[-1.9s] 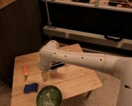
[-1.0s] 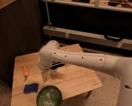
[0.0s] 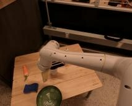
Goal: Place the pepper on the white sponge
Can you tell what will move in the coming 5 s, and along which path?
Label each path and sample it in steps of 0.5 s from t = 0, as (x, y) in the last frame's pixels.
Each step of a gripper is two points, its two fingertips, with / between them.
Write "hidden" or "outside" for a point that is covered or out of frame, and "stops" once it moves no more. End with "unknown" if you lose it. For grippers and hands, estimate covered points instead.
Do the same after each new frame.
robot's right gripper: (37, 66)/(45, 80) (37, 66)/(45, 80) (37, 66)/(45, 80) (37, 66)/(45, 80) (45, 65)/(44, 83) (52, 68)/(44, 84) (49, 60)/(39, 74) (39, 53)/(28, 65) (37, 56)/(23, 63) (37, 56)/(24, 63) (38, 63)/(22, 65)

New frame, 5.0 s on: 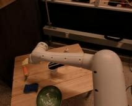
orange toy carrot: (26, 72) (26, 72) (26, 72) (26, 72) (26, 72) (26, 72) (25, 72) (24, 73) (24, 77) (24, 82) (25, 85)
robot's right gripper: (38, 63)/(22, 65) (31, 63)/(15, 65) (31, 64)/(17, 67) (27, 67)/(12, 72) (28, 69)/(14, 75) (30, 72)/(16, 77) (27, 73)/(20, 75) (26, 73)/(21, 75) (26, 72)/(20, 75) (25, 80)/(18, 83) (28, 92)/(21, 96)

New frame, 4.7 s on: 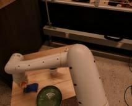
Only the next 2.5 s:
orange toy carrot: (24, 84) (26, 86) (29, 88) (31, 90) (30, 90) (29, 91)
robot's right gripper: (26, 85)/(19, 89) (29, 91)/(22, 95) (33, 87)/(26, 90) (32, 88)/(25, 92) (35, 86)/(21, 94) (36, 86)/(20, 94)

